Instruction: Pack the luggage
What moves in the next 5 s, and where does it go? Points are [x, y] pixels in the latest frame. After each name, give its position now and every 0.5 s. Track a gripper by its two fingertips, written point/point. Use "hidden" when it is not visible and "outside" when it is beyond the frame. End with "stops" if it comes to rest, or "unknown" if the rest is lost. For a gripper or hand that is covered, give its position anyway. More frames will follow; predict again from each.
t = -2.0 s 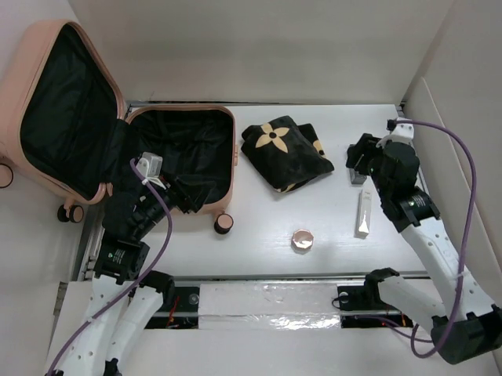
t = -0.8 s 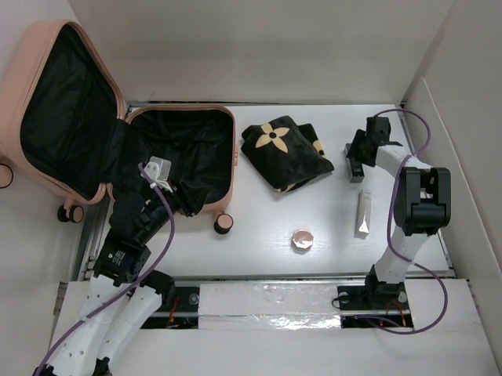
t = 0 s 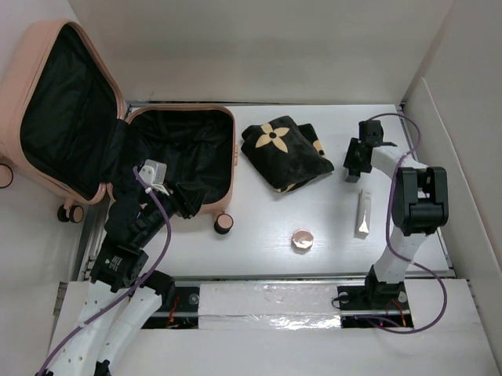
small dark grey box: [353, 163] [224, 143] [169, 172] [169, 172] [169, 172] [169, 172] [169, 171] [171, 169] [174, 167] stops
long white box: [364, 213] [364, 213] [364, 213] [364, 213] [352, 206] [286, 173] [206, 168] [172, 184] [173, 187] stops
pink octagonal jar: [302, 240] [302, 240] [302, 240] [302, 240] [302, 240] [302, 240] [302, 240] [302, 240] [302, 240] [302, 239] [266, 208]
robot's left gripper: [200, 182]/[209, 185] [194, 180]/[203, 183] [190, 180]/[200, 183] [194, 184]/[204, 188] [185, 188]/[195, 192] [183, 191]/[193, 195] [188, 189]/[198, 193] stops
robot's right gripper: [347, 165]/[357, 168] [225, 150]/[234, 147] [229, 142]/[239, 140] [359, 188]/[379, 204] [355, 199]/[371, 211] [321, 181]/[326, 183] [188, 136]/[206, 137] [280, 220]/[304, 219] [296, 247]/[322, 243] [292, 235]/[310, 231] [256, 195]/[275, 188]

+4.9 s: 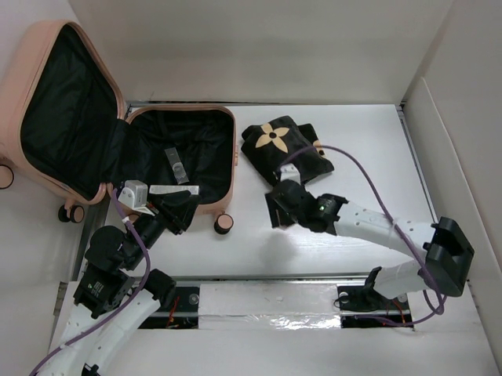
pink octagonal jar: [284, 220] [196, 158] [213, 161] [217, 161] [217, 161] [217, 160] [217, 160] [217, 160] [217, 160] hidden hidden
black towel with beige flower pattern: [286, 154] [286, 154] [286, 154] [286, 154] [286, 154] [286, 149] [286, 144] [289, 121] [240, 108] [193, 135] [190, 159]
robot's left gripper: [191, 190]/[200, 194] [191, 188]/[201, 191] [190, 181]/[202, 183] [245, 158]/[247, 157] [261, 172]/[287, 162] [262, 172]/[283, 156] [272, 157]/[275, 155] [293, 127]/[296, 126] [225, 73]/[229, 72] [176, 164]/[178, 161] [137, 177]/[147, 162]
robot's right gripper: [273, 215]/[292, 209] [186, 154]/[203, 144] [200, 158]/[220, 146] [297, 125]/[303, 123] [314, 172]/[337, 165] [315, 182]/[337, 171] [315, 184]/[336, 171] [318, 179]/[340, 167] [321, 177]/[344, 165] [314, 180]/[334, 166] [315, 179]/[315, 179]

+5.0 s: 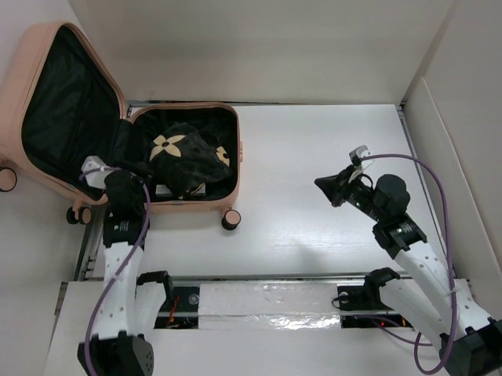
pink hard-shell suitcase: [119, 132] [119, 132] [119, 132] [123, 130] [148, 130] [177, 132] [194, 146] [192, 146] [199, 146] [252, 153] [265, 155]
robot's left gripper: [133, 175]/[141, 164] [68, 203]/[80, 173] [51, 196]/[60, 177] [64, 174]/[65, 171] [103, 171]/[107, 169] [179, 164]/[204, 172] [188, 141]/[201, 143] [111, 150]/[121, 140] [124, 165]/[131, 156] [197, 190]/[206, 183] [191, 152]/[208, 138]
robot's right gripper: [314, 180]/[314, 180] [297, 198]/[311, 182] [295, 201]/[309, 184] [290, 203]/[305, 188] [278, 201]/[293, 189] [274, 191]/[291, 181] [292, 178]/[292, 178] [296, 179]/[296, 179] [300, 179]/[300, 179] [336, 170]/[346, 169] [362, 167]/[365, 167]

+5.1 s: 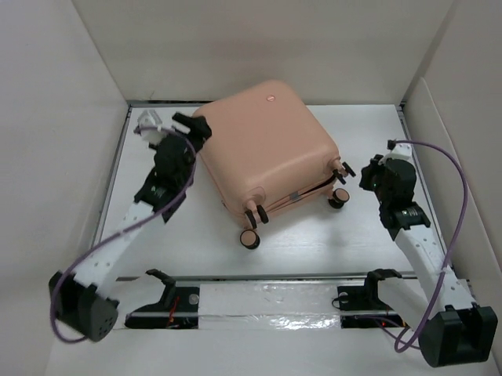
pink hard-shell suitcase: [265, 155] [265, 155] [261, 159] [257, 164] [256, 158] [256, 158] [269, 147] [269, 147] [269, 147] [272, 149] [280, 154]
robot's left gripper: [187, 134]/[203, 118] [186, 89]/[202, 78] [204, 109]/[217, 101] [190, 150]/[200, 142] [203, 192]/[216, 185] [203, 189]/[207, 186] [224, 172]/[230, 169] [208, 210]/[222, 203] [210, 196]/[223, 187] [220, 188]/[223, 186] [217, 182]/[218, 180]
robot's right gripper: [365, 168]/[365, 168] [335, 198]/[335, 198] [314, 180]/[314, 180] [310, 140]/[312, 139] [242, 117]/[254, 108] [291, 207]/[291, 207] [287, 215]/[295, 209] [289, 208]/[297, 203] [287, 202]/[289, 201] [282, 207]/[282, 207] [256, 226]/[256, 226]

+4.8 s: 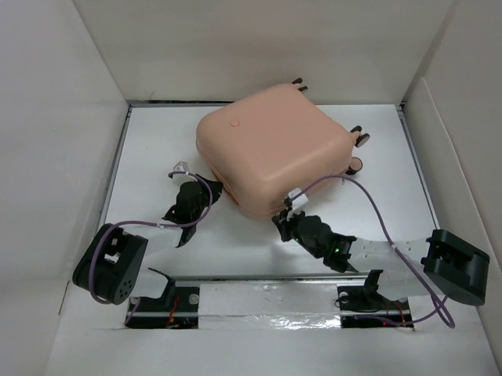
pink hard-shell suitcase: [277, 150] [284, 159] [293, 162] [279, 161] [258, 158] [245, 159] [252, 163] [254, 163] [254, 163] [263, 160] [279, 152]
robot's left gripper: [220, 184]/[221, 182] [214, 182]/[216, 181] [218, 187]/[230, 180] [234, 180]/[237, 178] [207, 204]/[211, 201] [209, 218]/[215, 215] [217, 218]/[219, 218] [256, 226]/[258, 226] [273, 216]/[275, 216] [273, 215]/[275, 216] [269, 204]/[270, 204]
robot's right gripper: [270, 219]/[270, 219] [253, 227]/[253, 227] [280, 231]/[280, 231] [292, 224]/[292, 224] [292, 205]/[292, 205] [295, 207]/[295, 207] [313, 200]/[313, 200] [309, 203]/[309, 203] [305, 211]/[305, 211] [306, 225]/[306, 225] [299, 227]/[299, 227]

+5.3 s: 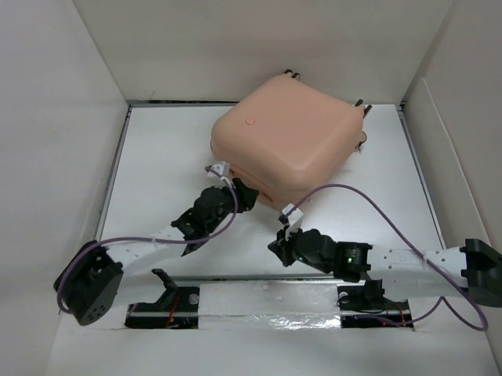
pink hard-shell suitcase: [289, 141] [289, 141] [289, 141] [289, 140] [289, 139] [289, 139] [289, 139] [288, 138] [282, 137] [277, 161] [283, 162]
robot's left gripper: [247, 190]/[257, 190] [227, 201]/[242, 197] [238, 192]/[253, 189] [245, 191]/[256, 188] [249, 187]/[254, 185] [247, 189]/[252, 187] [266, 187]/[268, 187] [268, 183]/[269, 183] [222, 180]/[234, 176] [187, 164]/[200, 153] [205, 165]/[216, 156]
robot's right gripper: [269, 244]/[269, 244] [299, 217]/[307, 215] [302, 208]/[312, 204] [303, 200]/[303, 200] [307, 198]/[307, 198] [310, 198]/[310, 198] [294, 208]/[294, 208] [278, 206]/[278, 206] [251, 202]/[251, 202] [270, 239]/[270, 239] [318, 217]/[318, 217]

